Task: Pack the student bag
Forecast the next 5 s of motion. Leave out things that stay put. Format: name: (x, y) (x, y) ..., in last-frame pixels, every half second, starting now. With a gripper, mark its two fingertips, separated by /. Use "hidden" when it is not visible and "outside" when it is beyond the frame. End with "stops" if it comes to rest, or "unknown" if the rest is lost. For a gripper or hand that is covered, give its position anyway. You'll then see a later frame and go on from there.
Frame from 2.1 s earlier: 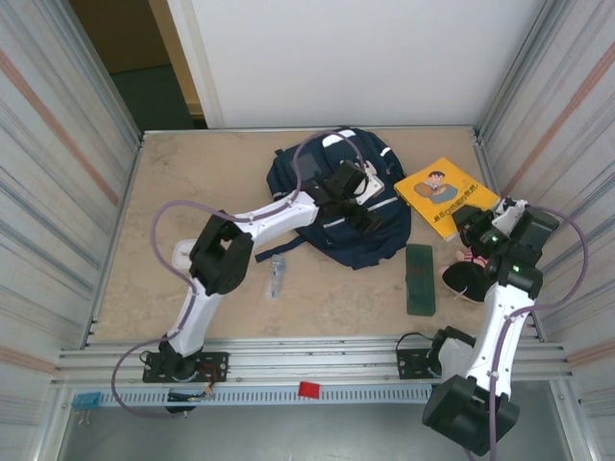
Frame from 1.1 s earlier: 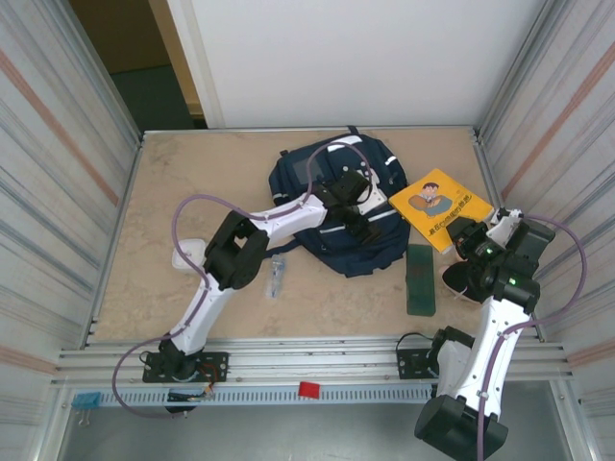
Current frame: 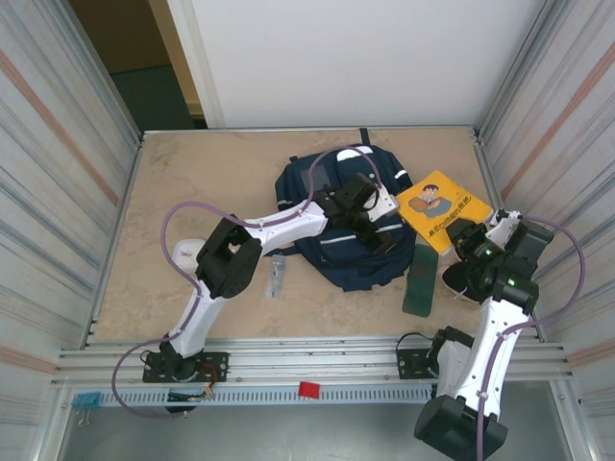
navy blue backpack: (347, 216) (347, 216) (347, 217) (346, 218) (337, 217) (325, 211) stops
yellow picture book: (443, 211) (446, 214) (449, 217) (450, 222) (448, 223) (439, 222) (402, 220) (366, 216) (340, 205) (327, 199) (323, 199)
left gripper: (386, 250)/(391, 246) (384, 254)/(389, 250) (379, 258)/(383, 255) (368, 259)/(372, 256) (353, 237)/(357, 234) (344, 202)/(347, 198) (342, 188)/(344, 185) (339, 177)/(341, 173) (339, 175)/(341, 171) (335, 171)/(337, 168) (332, 172)/(333, 169)
right gripper: (450, 225)/(452, 230) (451, 226)/(453, 231) (453, 230)/(455, 234) (453, 234)/(455, 238) (452, 235)/(454, 240) (443, 236)/(445, 241) (406, 234)/(408, 239) (369, 230)/(371, 235) (341, 218)/(343, 222) (329, 211)/(331, 216) (329, 211)/(335, 205)

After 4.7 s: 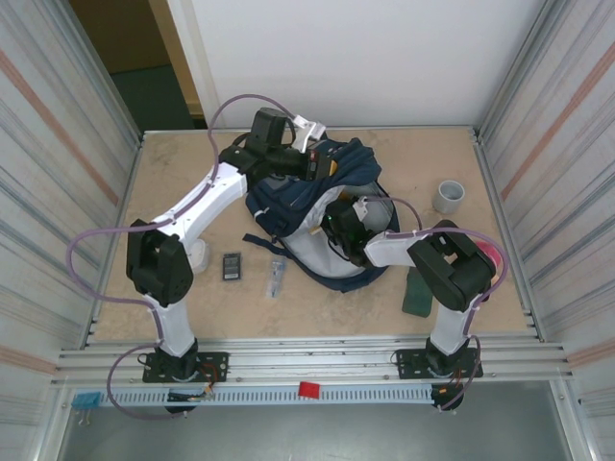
navy blue backpack: (324, 213) (323, 214) (327, 218) (328, 218) (328, 217) (327, 210) (326, 198) (324, 197) stops
left gripper: (333, 170)/(335, 166) (330, 174)/(332, 170) (340, 202)/(342, 199) (334, 223)/(338, 214) (302, 226)/(303, 215) (279, 226)/(278, 215) (282, 229)/(280, 219) (286, 235)/(285, 226) (284, 239)/(281, 229) (282, 243)/(278, 231) (286, 244)/(286, 231)
right gripper: (325, 208)/(327, 213) (331, 212)/(340, 200) (358, 236)/(365, 221) (351, 269)/(353, 255) (342, 284)/(345, 274) (343, 273)/(346, 268) (352, 246)/(355, 243) (356, 244)/(359, 240) (355, 239)/(358, 235) (354, 234)/(357, 230) (354, 234)/(357, 230)

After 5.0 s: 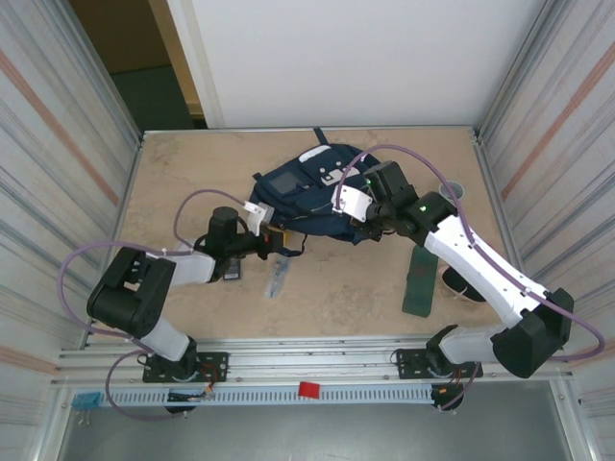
navy blue backpack: (321, 194) (320, 199) (319, 204) (318, 207) (319, 207) (319, 208) (318, 208) (319, 209) (321, 212) stops
left gripper: (286, 244)/(286, 231) (293, 254)/(296, 242) (300, 265)/(306, 252) (306, 274)/(312, 263) (320, 281)/(327, 271) (322, 284)/(326, 264) (313, 284)/(310, 247) (316, 274)/(314, 256) (321, 274)/(320, 269) stops
right gripper: (354, 234)/(357, 230) (353, 240)/(355, 232) (352, 246)/(354, 233) (359, 262)/(356, 247) (366, 269)/(356, 253) (360, 266)/(355, 251) (351, 259)/(352, 244) (343, 269)/(345, 255) (333, 274)/(333, 262) stops

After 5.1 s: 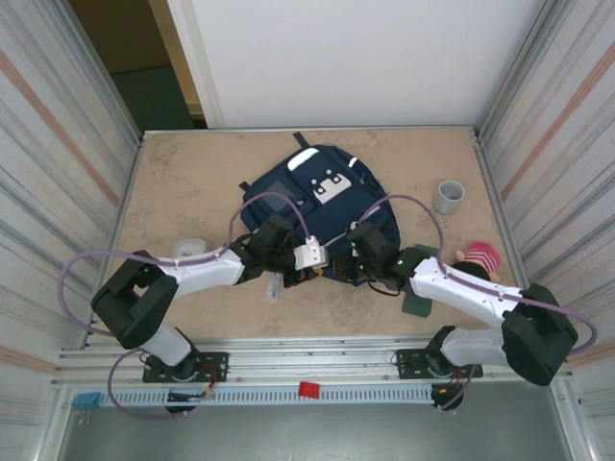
left gripper: (322, 273)/(321, 270) (322, 272)/(321, 269) (320, 271)/(319, 268) (318, 271)/(317, 267) (312, 266)/(310, 262) (308, 262)/(307, 248) (302, 275)/(313, 255) (296, 275)/(310, 257) (290, 256)/(295, 246) (283, 257)/(290, 246) (277, 258)/(285, 247)
right gripper: (333, 271)/(333, 263) (335, 270)/(335, 264) (340, 269)/(340, 263) (343, 269)/(343, 263) (359, 262)/(359, 256) (356, 270)/(356, 264) (351, 272)/(351, 267) (344, 274)/(344, 269) (334, 276)/(334, 270) (340, 269)/(340, 263) (347, 261)/(347, 256)

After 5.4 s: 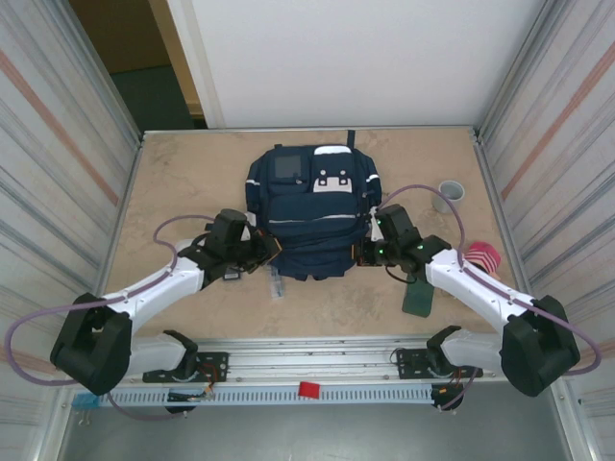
navy blue backpack: (313, 210) (314, 213) (315, 215) (314, 218) (313, 224) (314, 222) (316, 219) (318, 216) stops
left gripper: (272, 258)/(281, 247) (296, 258)/(301, 248) (320, 257)/(322, 249) (332, 256)/(332, 250) (328, 256)/(328, 251) (327, 257)/(327, 253) (327, 259)/(327, 254) (327, 256)/(327, 251) (327, 236)/(328, 231) (327, 215)/(330, 211) (324, 207)/(327, 204)
right gripper: (352, 255)/(352, 250) (352, 256)/(352, 249) (352, 256)/(352, 249) (358, 248)/(359, 241) (373, 228)/(374, 223) (373, 235)/(373, 227) (370, 248)/(369, 238) (367, 260)/(364, 246) (368, 265)/(356, 245) (368, 269)/(348, 245) (366, 272)/(353, 253)

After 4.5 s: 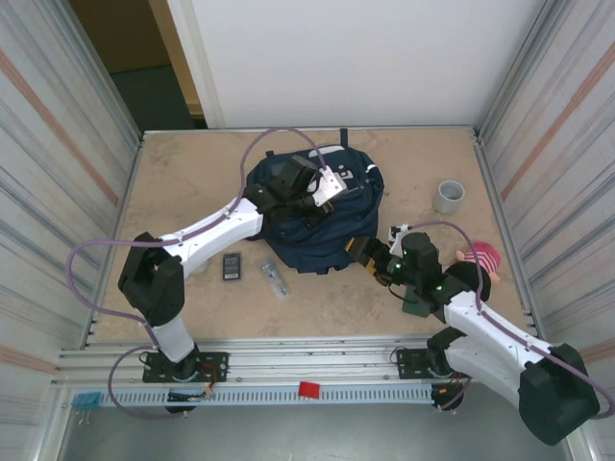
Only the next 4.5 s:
navy blue backpack: (318, 209) (315, 213) (312, 223) (309, 233) (307, 243) (307, 242) (306, 242) (306, 240) (306, 236) (307, 230)
left gripper: (327, 215)/(330, 211) (324, 207)/(327, 204) (313, 219)/(315, 216) (303, 231)/(304, 228) (293, 240)/(293, 233) (293, 238)/(293, 232) (292, 236)/(292, 230) (293, 233)/(293, 227) (296, 229)/(296, 224) (299, 226)/(300, 222)
right gripper: (368, 269)/(348, 245) (366, 272)/(353, 253) (368, 271)/(363, 253) (370, 270)/(373, 254) (362, 250)/(362, 239) (358, 232)/(358, 227) (358, 236)/(358, 232) (358, 234)/(358, 231) (352, 235)/(352, 231) (344, 241)/(344, 237)

